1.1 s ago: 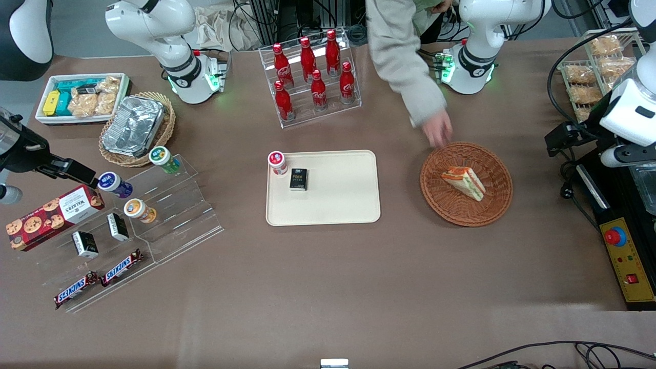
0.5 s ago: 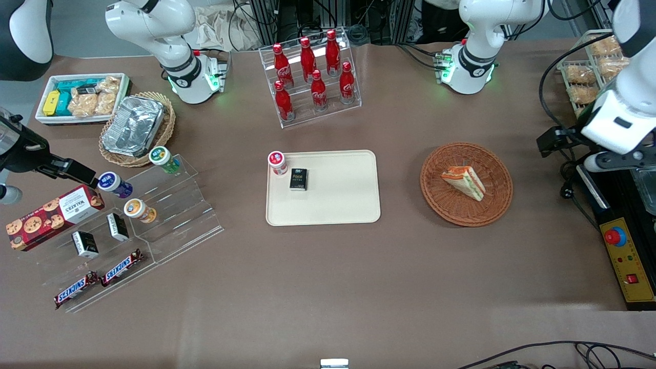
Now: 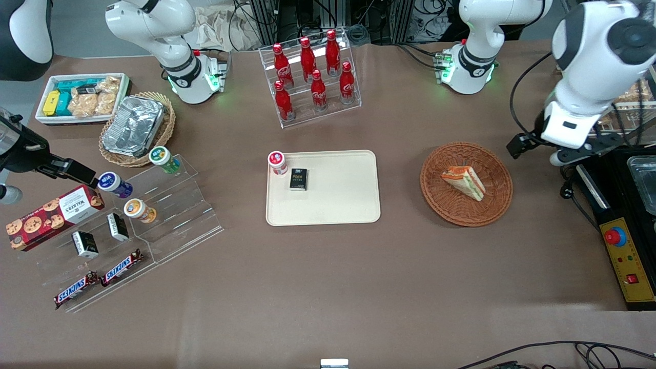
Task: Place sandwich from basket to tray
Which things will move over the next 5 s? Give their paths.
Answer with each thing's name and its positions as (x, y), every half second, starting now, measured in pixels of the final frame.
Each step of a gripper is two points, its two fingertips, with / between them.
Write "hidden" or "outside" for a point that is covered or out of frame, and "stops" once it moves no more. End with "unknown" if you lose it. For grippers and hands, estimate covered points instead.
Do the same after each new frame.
wrapped triangular sandwich: (465, 181) (465, 181) (465, 181) (465, 181) (467, 180) (478, 176) (491, 168) (472, 161) (438, 161) (406, 170) (374, 178)
gripper: (515, 157)/(548, 145) (491, 165)/(514, 145) (469, 182)/(485, 161) (462, 183)/(477, 162) (462, 184)/(475, 165) (482, 177)/(486, 170) (497, 166)/(500, 162) (479, 159)/(483, 155) (429, 151)/(433, 148) (393, 166)/(397, 164) (366, 167)/(370, 166)

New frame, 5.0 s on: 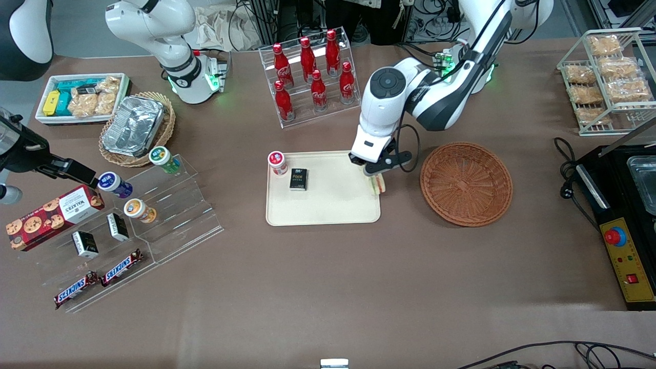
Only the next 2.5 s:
wrapped triangular sandwich: (374, 178) (369, 183) (364, 187) stops
gripper: (366, 167)/(371, 165) (360, 174)/(364, 173) (358, 179)/(363, 177) (357, 186)/(381, 179) (400, 182)/(427, 166) (464, 168)/(495, 152)

